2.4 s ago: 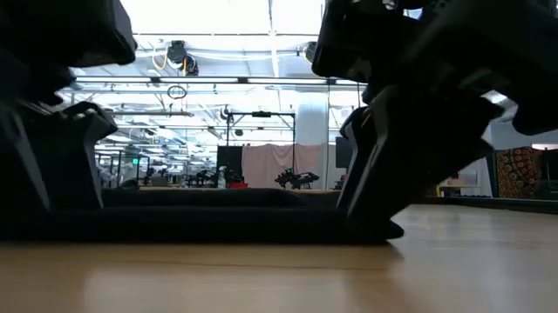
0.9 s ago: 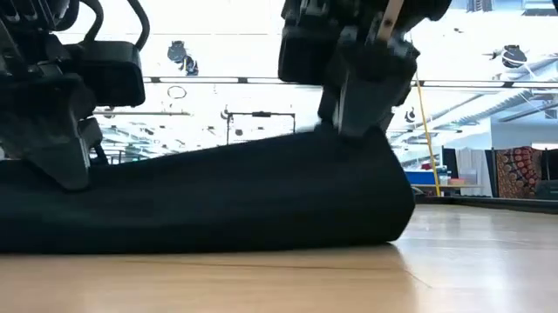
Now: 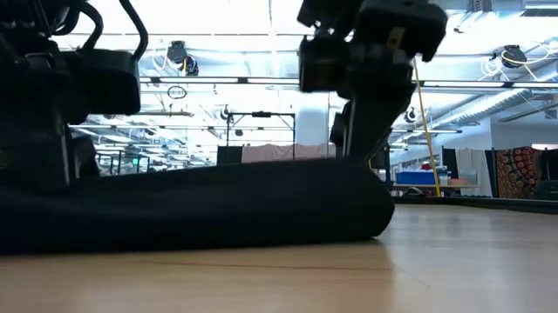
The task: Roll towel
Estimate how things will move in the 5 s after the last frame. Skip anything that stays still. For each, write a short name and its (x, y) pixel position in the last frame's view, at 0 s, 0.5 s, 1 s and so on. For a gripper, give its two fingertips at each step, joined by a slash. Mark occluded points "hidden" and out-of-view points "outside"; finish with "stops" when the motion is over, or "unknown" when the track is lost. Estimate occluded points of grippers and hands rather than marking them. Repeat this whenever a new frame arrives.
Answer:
black towel: (196, 209) (190, 202) (185, 202) (186, 197) (186, 193) (176, 205) (173, 211) (170, 208) (164, 203) (157, 198) (160, 204)
robot's left gripper: (73, 211)/(62, 193) outside outside outside outside outside outside outside outside outside outside
robot's right gripper: (353, 164)/(349, 174) (352, 139)/(338, 151) (348, 150)/(325, 170) (324, 168)/(316, 177) (367, 77)/(367, 78) (295, 190)/(295, 192) (319, 133)/(302, 156) (293, 190)/(280, 210) (378, 87)/(377, 88) (348, 102)/(331, 136) (337, 194)/(315, 221)

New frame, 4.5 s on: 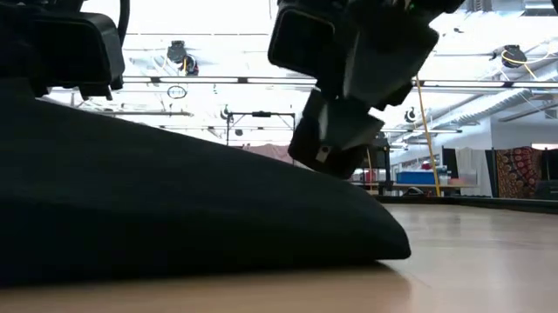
black towel: (157, 198) (160, 204) (206, 172) (230, 175) (216, 172) (206, 177) (201, 209) (174, 222) (174, 222) (176, 223) (204, 211)
robot's left gripper: outside outside outside outside outside outside outside outside outside (77, 162)/(81, 138) (140, 225)/(139, 225)
robot's right gripper: (348, 102)/(331, 136) (337, 194)/(315, 221) (437, 6)/(437, 7) (424, 84)/(424, 84) (384, 98)/(384, 98) (370, 18)/(370, 19) (298, 135)/(298, 135) (314, 215)/(314, 215) (315, 217)/(315, 218) (318, 213)/(318, 213) (325, 163)/(325, 174)

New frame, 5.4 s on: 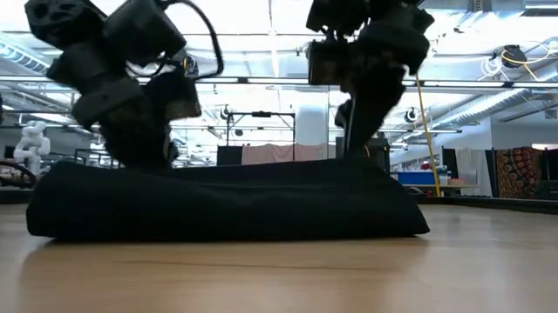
black towel: (227, 202) (227, 202) (225, 203) (227, 207) (238, 208) (238, 186) (235, 158) (237, 175) (256, 184) (267, 173) (267, 175)
robot's left gripper: (181, 201)/(180, 201) (203, 93)/(202, 80) (181, 81)/(163, 44) (177, 204)/(139, 194) (177, 234)/(168, 241) (162, 103)/(161, 99) (163, 95)/(162, 90) (162, 173)/(162, 169) (153, 161)/(153, 157) (168, 184)/(169, 180) (152, 176)/(153, 172)
robot's right gripper: (352, 154)/(347, 164) (362, 78)/(326, 115) (393, 155)/(346, 171) (394, 237)/(356, 235) (367, 238)/(365, 237) (422, 150)/(422, 151) (437, 118)/(437, 119) (413, 165)/(413, 166) (425, 107)/(426, 110) (440, 145)/(441, 151) (480, 103)/(483, 120)

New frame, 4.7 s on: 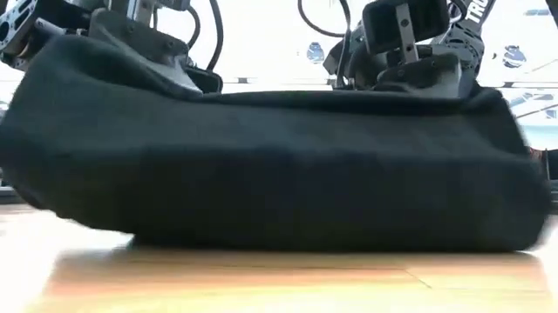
black towel: (269, 161) (266, 184) (283, 184) (283, 187) (271, 177) (260, 167) (257, 172) (257, 179) (275, 189) (283, 176) (266, 196)
robot's left gripper: (172, 117)/(173, 112) (162, 177)/(163, 173) (205, 173)/(207, 169) (218, 178)/(219, 174) (223, 171)/(225, 167) (188, 143)/(215, 78) (200, 55)/outside (230, 90)/(258, 8) (221, 206)/(235, 192) (171, 182)/(171, 180) (160, 201)/(160, 199)
robot's right gripper: (458, 117)/(459, 123) (458, 68)/(459, 107) (478, 23)/(417, 88) (428, 135)/(387, 141) (412, 179)/(403, 182) (398, 160)/(398, 160) (385, 154)/(385, 154) (375, 155)/(375, 155) (383, 155)/(383, 155) (426, 95)/(426, 97) (410, 143)/(411, 145)

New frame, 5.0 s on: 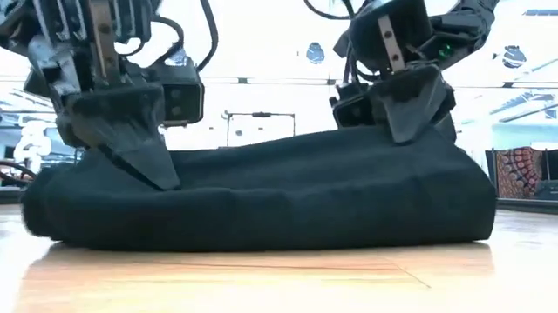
black towel: (266, 196) (264, 200) (263, 204) (261, 206) (259, 207) (257, 207) (256, 208) (255, 209) (260, 206) (264, 204) (264, 204)
robot's left gripper: (160, 201)/(160, 199) (189, 188)/(189, 186) (190, 192)/(190, 189) (180, 194)/(181, 189) (159, 185)/(167, 160) (226, 89)/(228, 62) (237, 198)/(238, 196) (209, 149)/(209, 147) (193, 198)/(193, 198) (205, 62)/(205, 62) (185, 46)/(185, 46)
robot's right gripper: (410, 143)/(411, 145) (430, 124)/(430, 146) (347, 83)/(345, 86) (319, 218)/(319, 218) (321, 226)/(321, 226) (320, 226)/(320, 226) (318, 224)/(318, 224) (317, 211)/(317, 211) (326, 200)/(326, 200) (314, 74)/(314, 74) (352, 9)/(352, 9)

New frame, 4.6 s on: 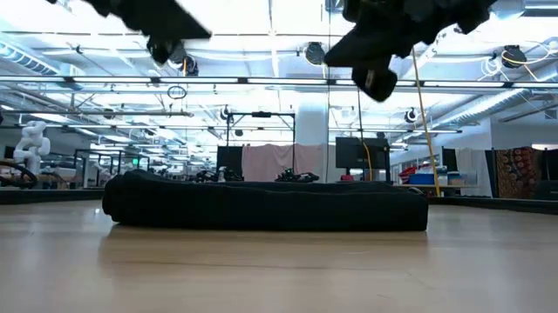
robot's left gripper: (210, 38)/(210, 37) (180, 56)/(180, 55) (187, 91)/(187, 91) (167, 139)/(167, 139) (157, 126)/(157, 126) (143, 83)/(142, 82) (126, 56)/(125, 55) (129, 59)/(129, 59) (136, 65)/(136, 65) (146, 69)/(146, 69) (143, 77)/(143, 77)
robot's right gripper: (323, 63)/(323, 63) (363, 14)/(363, 14) (406, 88)/(406, 88) (418, 130)/(418, 130) (414, 116)/(414, 116) (429, 92)/(429, 92) (445, 60)/(445, 60) (459, 59)/(459, 59) (452, 73)/(452, 73) (448, 63)/(448, 63) (447, 75)/(447, 75)

